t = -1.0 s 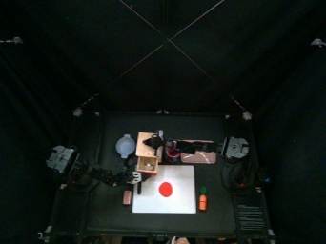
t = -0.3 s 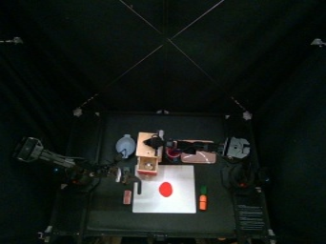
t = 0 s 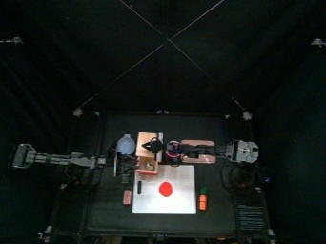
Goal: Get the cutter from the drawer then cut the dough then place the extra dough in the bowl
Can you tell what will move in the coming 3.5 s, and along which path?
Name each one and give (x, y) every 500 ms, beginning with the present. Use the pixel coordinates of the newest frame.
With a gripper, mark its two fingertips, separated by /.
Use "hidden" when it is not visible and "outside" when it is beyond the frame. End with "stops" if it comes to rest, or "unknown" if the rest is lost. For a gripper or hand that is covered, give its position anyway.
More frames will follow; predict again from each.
small metal cookie cutter: (149, 166) (149, 166) (149, 166) (149, 166) (149, 166) (147, 165) (159, 163) (181, 174)
left gripper: (139, 168)/(138, 159) (137, 164)/(136, 155) (135, 162)/(134, 153) (133, 160)/(131, 151) (132, 159)/(131, 150) (132, 158)/(131, 149) (132, 156)/(130, 147) (134, 152)/(132, 144)
right gripper: (142, 146)/(142, 145) (144, 160)/(144, 158) (146, 166)/(146, 163) (147, 167)/(147, 163) (147, 167)/(147, 164) (145, 165)/(145, 163) (157, 163)/(157, 161) (179, 173)/(179, 171)

